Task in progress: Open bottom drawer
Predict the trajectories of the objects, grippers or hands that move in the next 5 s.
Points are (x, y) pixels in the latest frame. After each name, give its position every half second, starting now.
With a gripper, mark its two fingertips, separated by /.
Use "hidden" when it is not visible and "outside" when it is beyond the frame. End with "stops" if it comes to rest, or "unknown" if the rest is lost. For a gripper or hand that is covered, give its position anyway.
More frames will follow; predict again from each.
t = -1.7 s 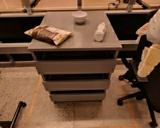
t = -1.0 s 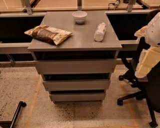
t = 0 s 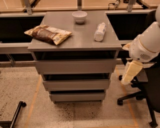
robot gripper: (124, 83)/(123, 48) (119, 84)/(119, 53) (114, 86)/(114, 56) (110, 89)/(109, 60) (108, 92)/(109, 66) (108, 96)/(109, 71) (107, 97)/(108, 73) (106, 99)/(108, 76) (105, 104)/(108, 83) (104, 106)/(108, 88) (104, 107)/(108, 89)

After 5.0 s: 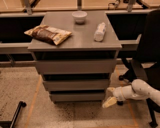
robot gripper: (104, 107)/(108, 89) (100, 106)/(105, 90) (97, 106)/(102, 92) (95, 104)/(100, 92) (95, 102)/(100, 91) (94, 100)/(99, 90) (93, 100)/(99, 90) (91, 100)/(99, 90) (90, 99)/(98, 90) (89, 98)/(96, 92) (90, 97)/(92, 96)

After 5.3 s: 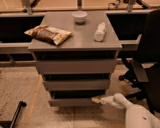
gray drawer: (77, 99) (77, 100) (77, 99) (77, 99) (77, 99) (77, 99) (77, 100) (77, 102) (78, 104) stops
robot gripper: (92, 99)/(93, 97) (93, 102)/(94, 100) (92, 101)/(93, 99) (90, 102)/(94, 98) (89, 105)/(98, 96) (88, 104)/(98, 96) (88, 104)/(97, 97) (91, 105)/(94, 102) (92, 107)/(94, 105) (91, 110)/(94, 105) (89, 113)/(95, 105)

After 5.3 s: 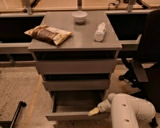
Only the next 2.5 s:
robot gripper: (88, 115)/(96, 105) (88, 116)/(95, 107) (88, 119)/(95, 109) (88, 121)/(95, 111) (88, 123)/(95, 112) (89, 123)/(96, 112)

